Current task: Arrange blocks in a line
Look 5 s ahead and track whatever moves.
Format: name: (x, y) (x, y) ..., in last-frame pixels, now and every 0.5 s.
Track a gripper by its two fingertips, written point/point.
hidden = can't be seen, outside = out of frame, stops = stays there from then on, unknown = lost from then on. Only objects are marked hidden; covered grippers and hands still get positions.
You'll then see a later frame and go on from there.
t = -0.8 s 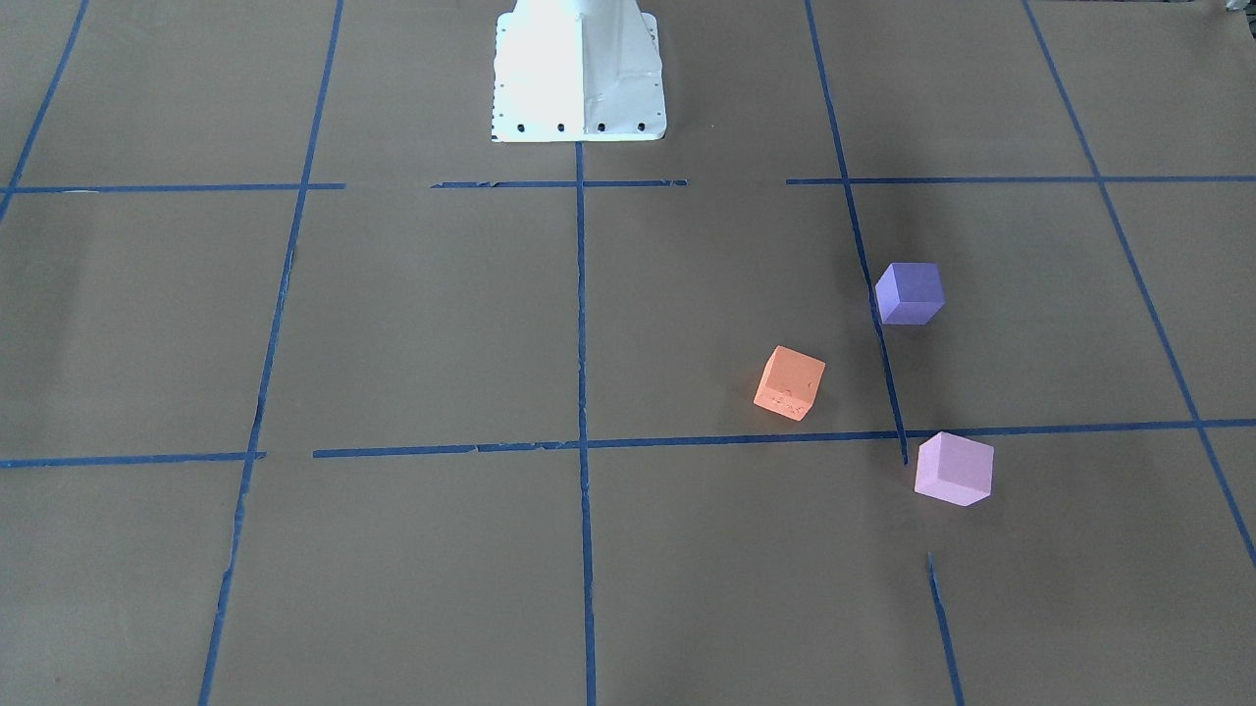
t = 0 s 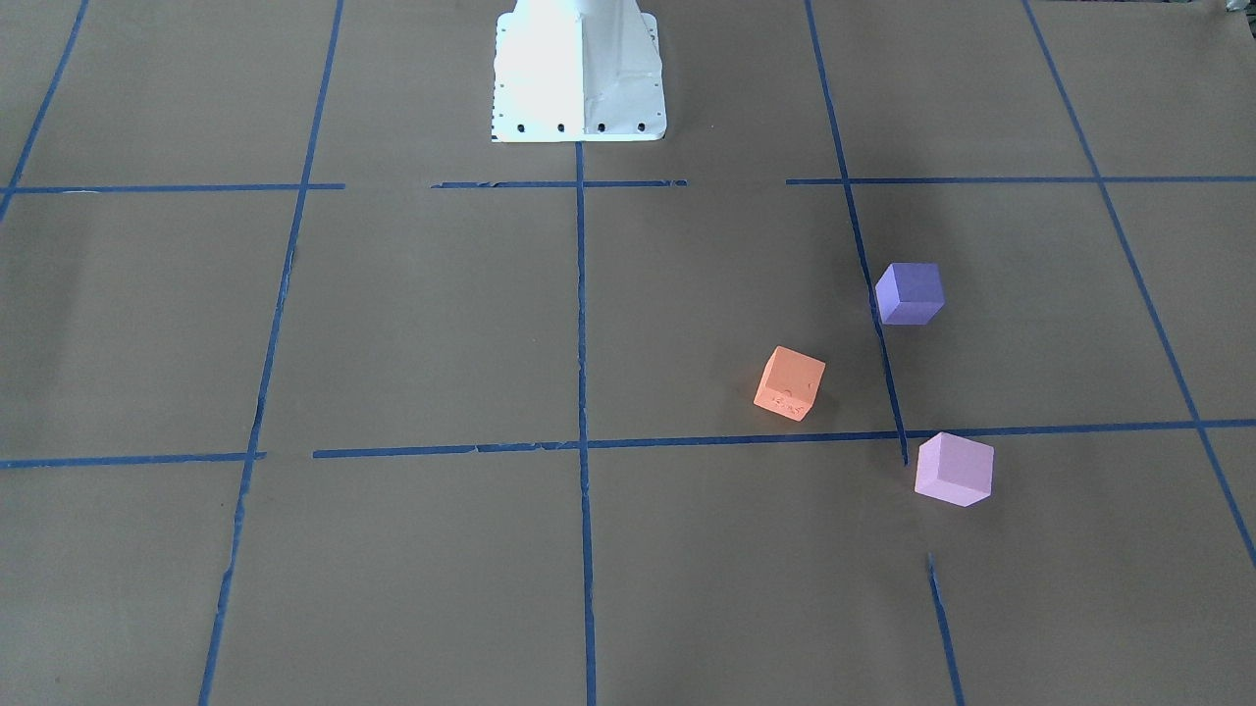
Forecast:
orange block: (789, 382) (789, 382) (789, 382) (789, 382) (789, 382) (789, 382) (790, 384) (791, 386) (798, 391) (818, 402) (914, 361)
robot's left gripper: outside (1215, 323)/(1133, 321) (985, 363)/(908, 349) (902, 401)/(831, 381) (863, 400)/(793, 380) (831, 388)/(763, 369) (827, 386)/(761, 366) (831, 396)/(766, 375) (832, 403)/(769, 383) (838, 410)/(795, 398) (907, 382)/(857, 372)

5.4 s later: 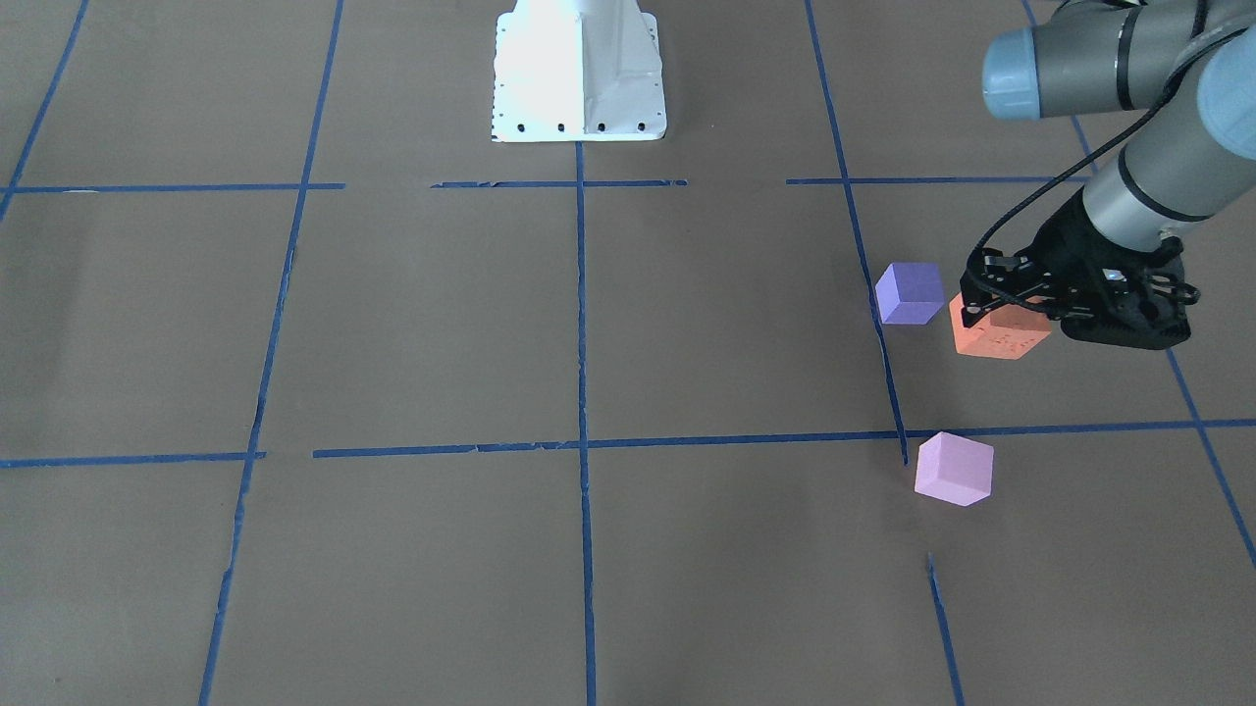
orange block: (999, 326) (987, 349) (975, 372) (962, 373) (945, 371) (927, 369) stops
robot's left gripper: (1017, 330)/(965, 322) (1049, 352)/(1004, 350) (997, 380)/(956, 379) (947, 376)/(909, 374) (944, 378)/(903, 375) (958, 377)/(895, 370) (1046, 361)/(971, 352) outside/(1187, 309) outside outside outside

